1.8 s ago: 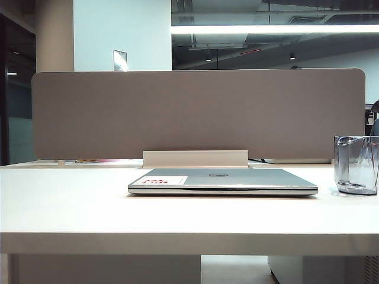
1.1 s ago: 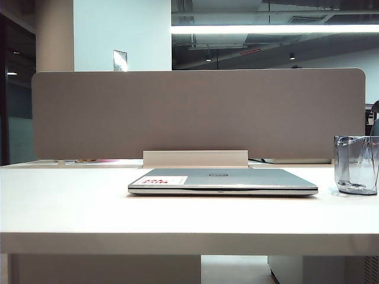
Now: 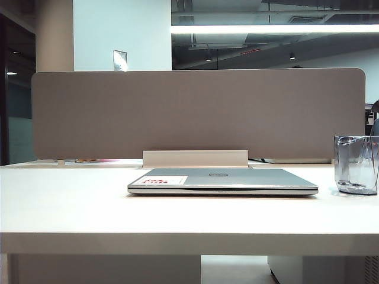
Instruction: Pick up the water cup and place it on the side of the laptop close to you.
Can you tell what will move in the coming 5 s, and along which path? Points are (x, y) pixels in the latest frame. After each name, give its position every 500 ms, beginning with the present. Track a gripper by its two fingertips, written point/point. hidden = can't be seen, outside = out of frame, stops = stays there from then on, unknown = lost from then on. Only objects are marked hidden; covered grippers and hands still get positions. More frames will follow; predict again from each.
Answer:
clear plastic cup with handle: (358, 165) (358, 165) (358, 165) (358, 165) (358, 165) (360, 165) (365, 165) (371, 165) (375, 165) stops
robot's right gripper: outside outside (365, 101)/(365, 101) (317, 151)/(317, 151) (324, 149)/(324, 149) (333, 153)/(333, 153) (348, 161)/(348, 161) (375, 157)/(375, 157) outside outside outside

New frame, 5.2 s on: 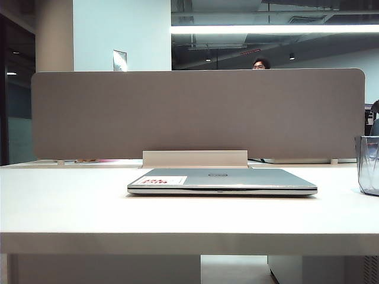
clear plastic cup with handle: (377, 166) (377, 166) (377, 166) (377, 166) (377, 166) (378, 165) (378, 162) (358, 131) (275, 128) (264, 146) (252, 158)
robot's right gripper: outside outside outside outside outside outside outside outside (304, 127)/(305, 127) (293, 146)/(295, 146) (279, 166)/(281, 166)

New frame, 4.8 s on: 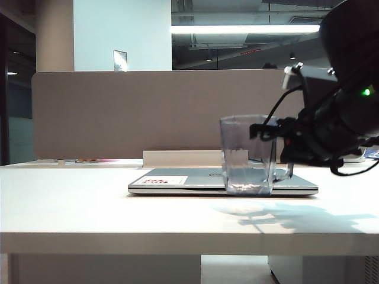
clear plastic cup with handle: (254, 155) (248, 166) (245, 171) (242, 174) (235, 176) (231, 176) (232, 176) stops
robot's right gripper: (283, 156)/(284, 156) (276, 174)/(277, 174) (273, 175)/(275, 175) (271, 176)/(277, 177) (259, 177)/(269, 178) (254, 173)/(266, 174) (263, 170)/(276, 170) (263, 161)/(279, 162) (262, 177)/(279, 177) (285, 131)/(288, 131) (336, 56)/(336, 56)

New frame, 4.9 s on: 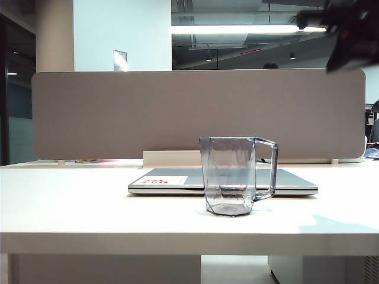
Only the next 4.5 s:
robot's right gripper: (329, 68)/(329, 68) outside outside outside outside outside outside outside stops

